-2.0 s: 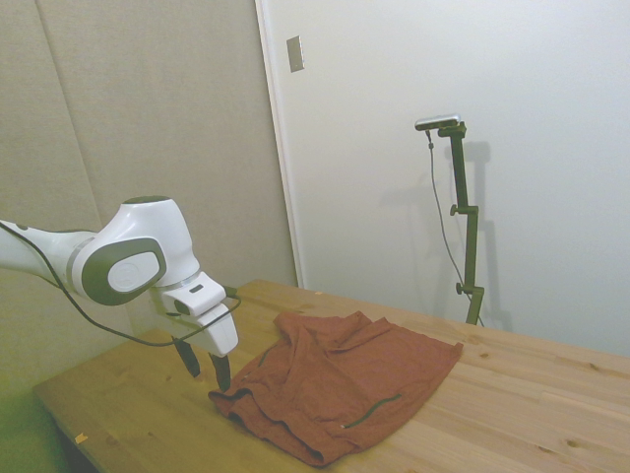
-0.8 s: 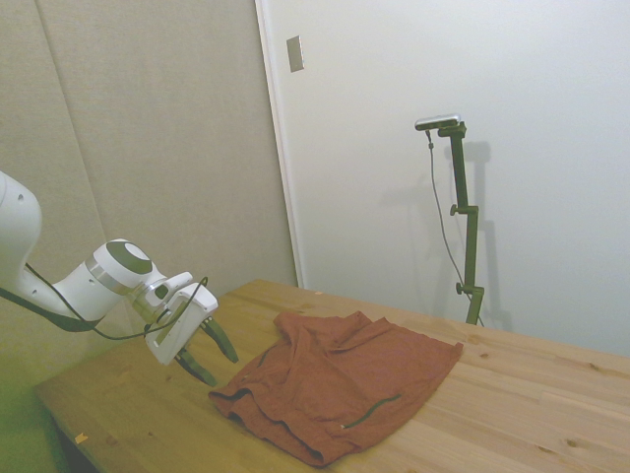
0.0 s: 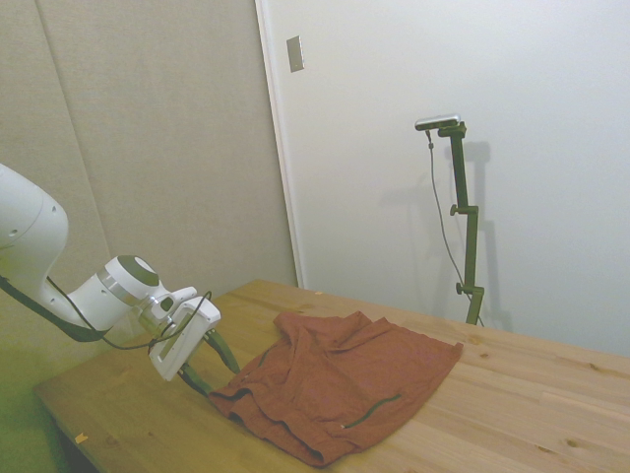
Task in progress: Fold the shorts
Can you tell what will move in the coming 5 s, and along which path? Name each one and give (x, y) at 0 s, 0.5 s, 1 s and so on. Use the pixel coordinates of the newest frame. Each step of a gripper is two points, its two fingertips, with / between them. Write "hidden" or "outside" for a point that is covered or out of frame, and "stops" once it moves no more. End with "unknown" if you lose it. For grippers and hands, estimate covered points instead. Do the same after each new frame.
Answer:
rust-red shorts: (336, 380) (336, 380) (336, 380) (337, 380) (333, 381) (328, 383) (335, 385) (341, 387) stops
gripper: (235, 371)/(216, 395) (236, 372)/(216, 396) (237, 379)/(222, 397) (232, 386)/(225, 394) (218, 391)/(217, 391) (214, 384)/(214, 384) (243, 352)/(243, 352) (259, 348)/(259, 348) (293, 395)/(293, 395) (311, 428)/(307, 423) (321, 438)/(305, 420)

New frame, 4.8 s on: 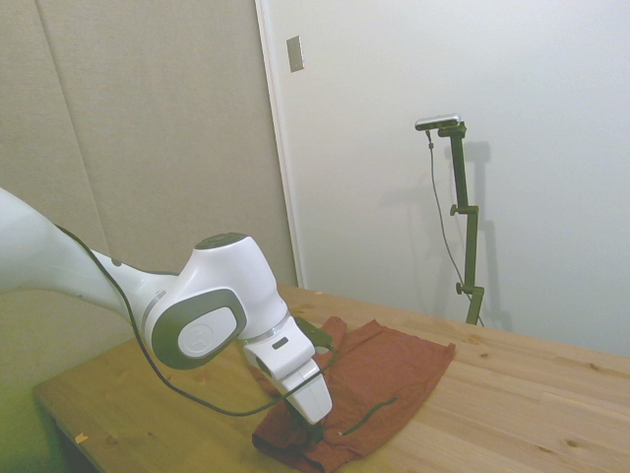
gripper: (316, 436)/(306, 424) (321, 425)/(298, 404) (288, 355)/(265, 359) (265, 334)/(245, 354) (263, 339)/(243, 360) (275, 340)/(255, 360) (278, 346)/(262, 361) (273, 353)/(266, 360) (271, 357)/(270, 358) (290, 333)/(290, 333) (324, 331)/(324, 331)

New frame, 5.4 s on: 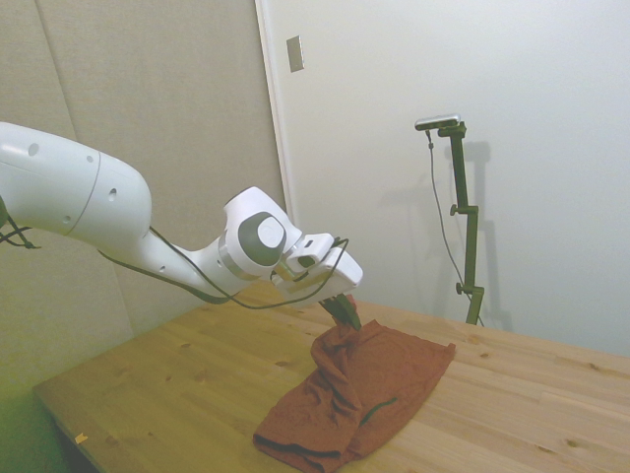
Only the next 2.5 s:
rust-red shorts: (358, 391) (359, 393) (362, 396) (368, 398) (374, 398) (374, 398)
gripper: (354, 327)/(354, 327) (391, 335)/(391, 335) (420, 334)/(420, 334) (446, 343)/(446, 343) (474, 351)/(458, 346) (394, 342)/(369, 333)

